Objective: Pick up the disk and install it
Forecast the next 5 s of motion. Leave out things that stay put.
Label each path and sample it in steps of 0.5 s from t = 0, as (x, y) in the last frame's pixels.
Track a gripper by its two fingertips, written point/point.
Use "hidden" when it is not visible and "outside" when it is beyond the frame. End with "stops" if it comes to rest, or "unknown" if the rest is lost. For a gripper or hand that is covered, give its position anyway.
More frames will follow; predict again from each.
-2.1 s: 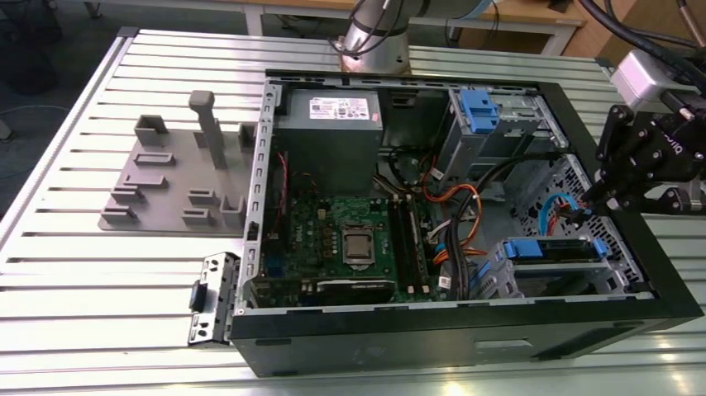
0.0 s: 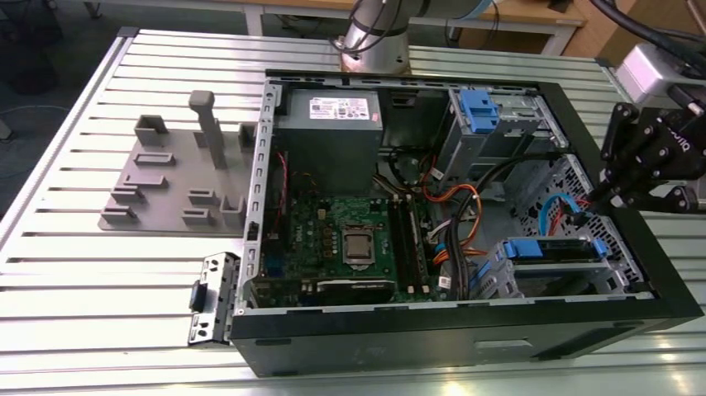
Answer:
gripper: (602, 202)/(606, 208) (599, 210)/(602, 216) (594, 216)/(597, 222) (594, 225)/(597, 232) (590, 228)/(593, 234) (586, 229)/(589, 236) stops

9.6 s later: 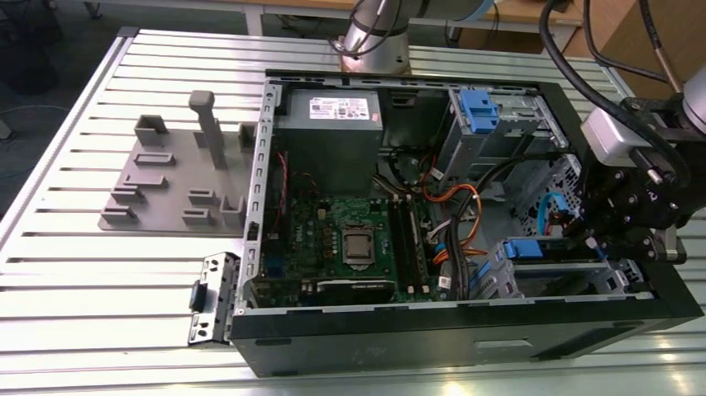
gripper: (578, 235)/(582, 246) (584, 231)/(589, 242) (590, 226)/(595, 237) (593, 223)/(596, 230) (600, 225)/(600, 225) (607, 220)/(607, 221) (614, 215)/(614, 215) (614, 214)/(614, 215) (614, 214)/(614, 215) (613, 212)/(615, 216) (610, 203)/(620, 225)

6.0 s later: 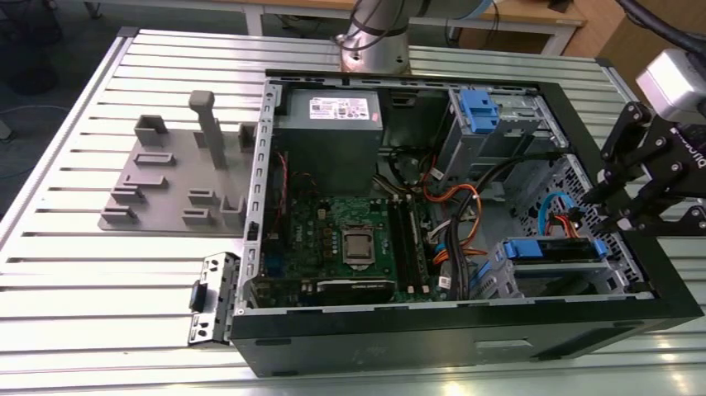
gripper: (599, 200)/(611, 228) (589, 203)/(600, 230) (577, 205)/(588, 233) (576, 206)/(587, 233) (576, 209)/(585, 230) (579, 217)/(581, 223) (579, 217)/(581, 223) (579, 221)/(581, 226) (575, 228)/(578, 234) (573, 230)/(575, 236) (570, 233)/(572, 239)

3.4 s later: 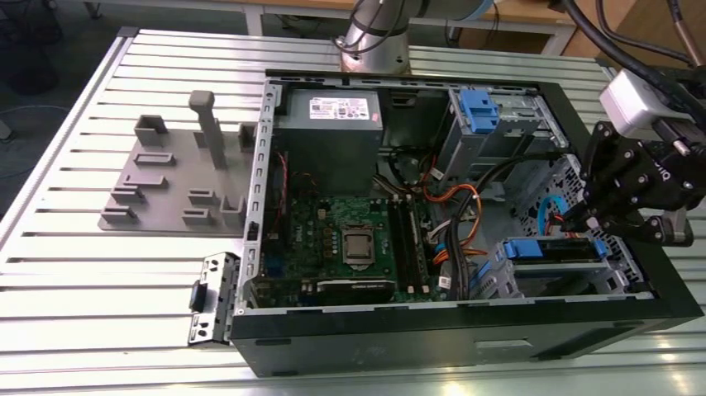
gripper: (578, 220)/(580, 225) (577, 227)/(579, 232) (574, 230)/(576, 235) (571, 233)/(573, 238) (569, 235)/(571, 240) (568, 236)/(570, 241) (567, 236)/(570, 242) (567, 236)/(569, 242) (566, 233)/(571, 245) (572, 227)/(577, 240) (573, 228)/(576, 236)

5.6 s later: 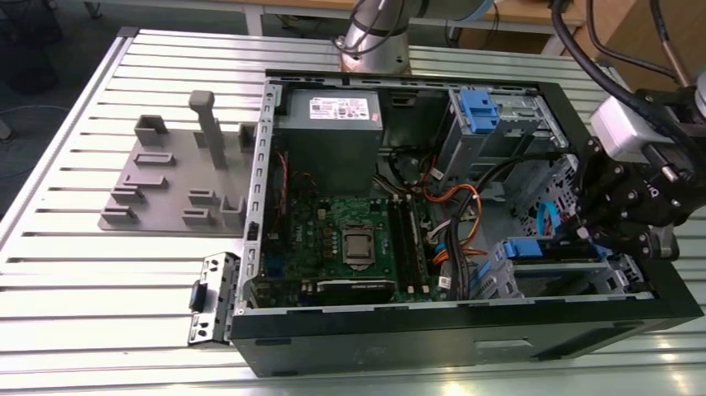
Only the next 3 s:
gripper: (571, 234)/(571, 234) (568, 237)/(568, 237) (569, 238)/(569, 238) (580, 231)/(580, 231) (590, 224)/(590, 224) stops

